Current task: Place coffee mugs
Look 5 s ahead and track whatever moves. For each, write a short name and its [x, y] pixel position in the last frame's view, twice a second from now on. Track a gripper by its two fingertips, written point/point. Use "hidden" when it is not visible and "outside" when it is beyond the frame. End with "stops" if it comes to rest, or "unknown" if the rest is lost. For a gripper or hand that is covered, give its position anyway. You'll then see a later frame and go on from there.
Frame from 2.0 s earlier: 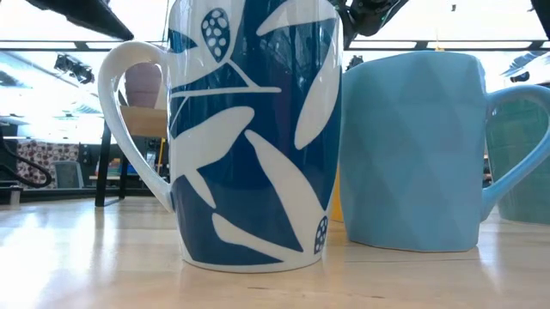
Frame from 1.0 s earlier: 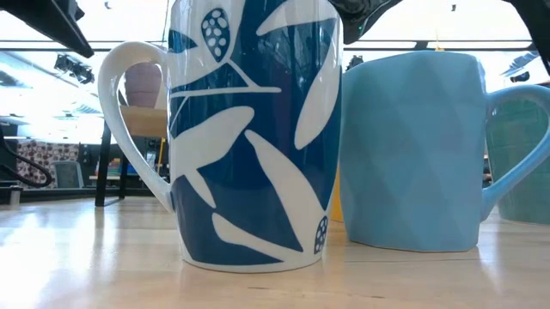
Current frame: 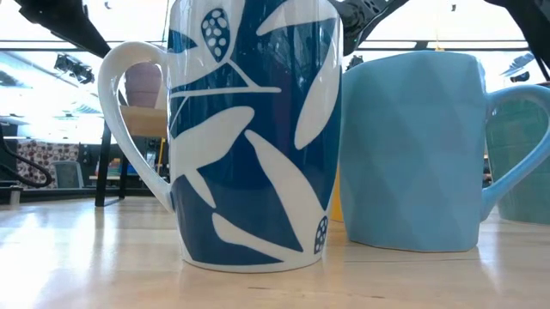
robot's left gripper: [114, 60]/[113, 58] [122, 64]/[123, 62] [128, 64]/[132, 63] [126, 65]/[128, 64] [121, 66]/[122, 64] [122, 65]/[124, 63] [125, 63]/[127, 60] [128, 59]/[131, 56] [131, 56]/[135, 53] [134, 58]/[138, 56] [133, 61]/[137, 59]
robot's right gripper: [182, 54]/[191, 66] [179, 47]/[188, 60] [174, 32]/[182, 47] [184, 44]/[191, 57] [189, 55]/[199, 64] [200, 61]/[209, 70] [195, 71]/[204, 82] [184, 77]/[194, 88] [175, 73]/[186, 85] [174, 73]/[186, 86] [175, 69]/[186, 81]

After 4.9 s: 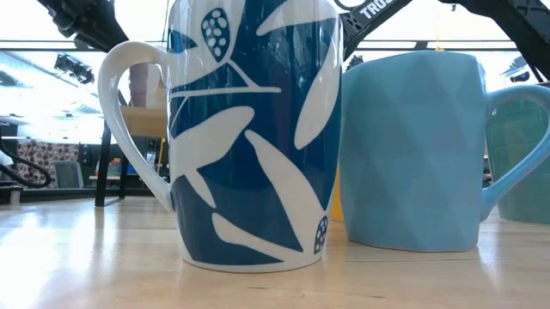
robot's left gripper: [134, 60]/[138, 59] [130, 65]/[133, 63] [129, 66]/[132, 64] [127, 68]/[130, 66] [125, 70]/[127, 68] [124, 70]/[127, 68] [124, 56]/[126, 54] [108, 61]/[106, 55] [90, 70]/[86, 61] [92, 68]/[88, 60] [95, 68]/[91, 60]
robot's right gripper: [176, 69]/[186, 81] [174, 68]/[184, 80] [174, 61]/[183, 73] [169, 63]/[179, 75] [166, 73]/[177, 84] [167, 80]/[177, 91] [170, 82]/[181, 92] [202, 75]/[208, 84] [251, 67]/[246, 77] [309, 94]/[290, 94] [321, 91]/[298, 92]

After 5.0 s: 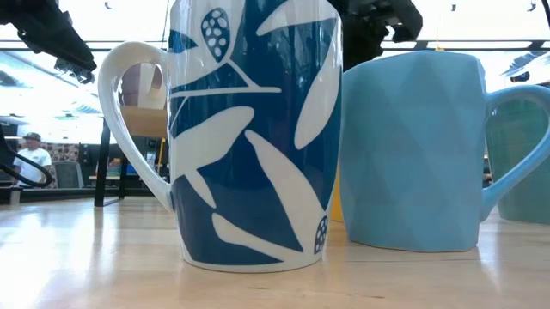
green mug: [530, 154] [530, 154] [530, 154] [530, 154] [530, 154] hidden hidden hidden [357, 36] hidden hidden
robot's left gripper: [95, 68]/[91, 60] [94, 68]/[90, 60] [106, 65]/[99, 61] [105, 66]/[97, 61] [105, 66]/[97, 61] [105, 66]/[97, 61] [106, 63]/[99, 58] [106, 63]/[99, 58] [102, 61]/[94, 53] [105, 46]/[95, 31] [110, 52]/[101, 39]
robot's right gripper: [321, 91]/[298, 92] [374, 90]/[349, 98] [416, 87]/[394, 97] [471, 54]/[468, 70] [514, 81]/[514, 90] [517, 127]/[514, 130] [536, 125]/[531, 126] [486, 90]/[479, 91] [402, 30]/[398, 31] [338, 20]/[335, 20] [291, 14]/[289, 14]

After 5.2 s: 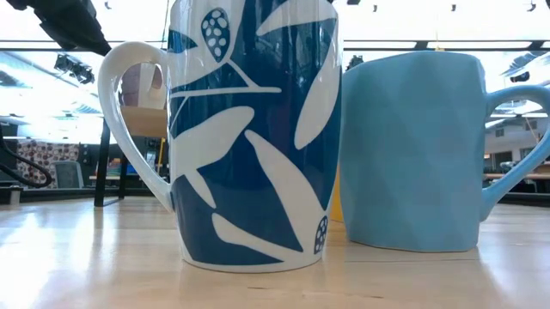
robot's right gripper: [284, 27]/[283, 27] [269, 61]/[267, 60] [270, 72]/[268, 71] [277, 81]/[275, 80] [286, 89]/[283, 88] [289, 92]/[285, 90] [283, 90]/[279, 88] [277, 87]/[273, 85] [274, 84]/[267, 79] [269, 80]/[261, 73] [265, 78]/[255, 66]

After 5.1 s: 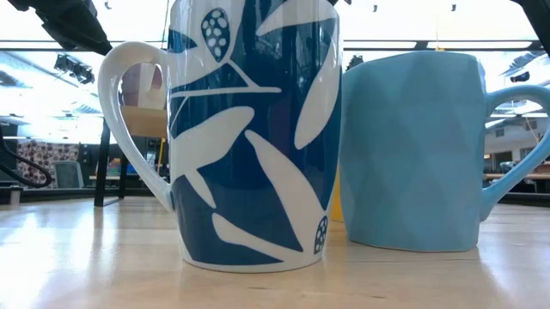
robot's right gripper: [263, 76]/[253, 64] [260, 73]/[249, 59] [256, 66]/[248, 54] [251, 56]/[247, 47] [244, 75]/[241, 66] [239, 81]/[235, 69] stops

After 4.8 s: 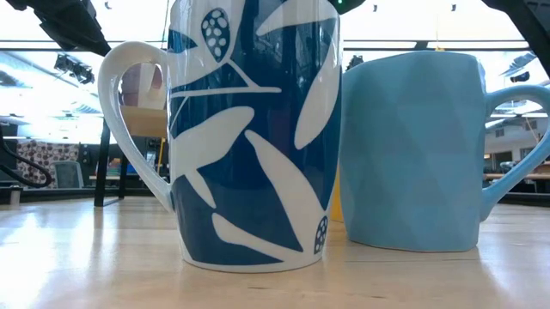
robot's left gripper: [109, 53]/[101, 40] [109, 53]/[100, 40] [103, 59]/[94, 46] [104, 58]/[94, 46] [92, 3]/outside [122, 6]/outside [188, 25]/[190, 5] [201, 49]/[207, 27] [235, 53]/[248, 37] [257, 85]/[271, 75] [257, 130]/[272, 125]
robot's right gripper: [242, 81]/[240, 71] [244, 72]/[243, 60] [253, 43]/[251, 36] [292, 19]/[281, 24] [353, 21]/[332, 31] [375, 39]/[358, 45] [356, 62]/[346, 59] [349, 40]/[343, 39] [352, 56]/[344, 52] stops

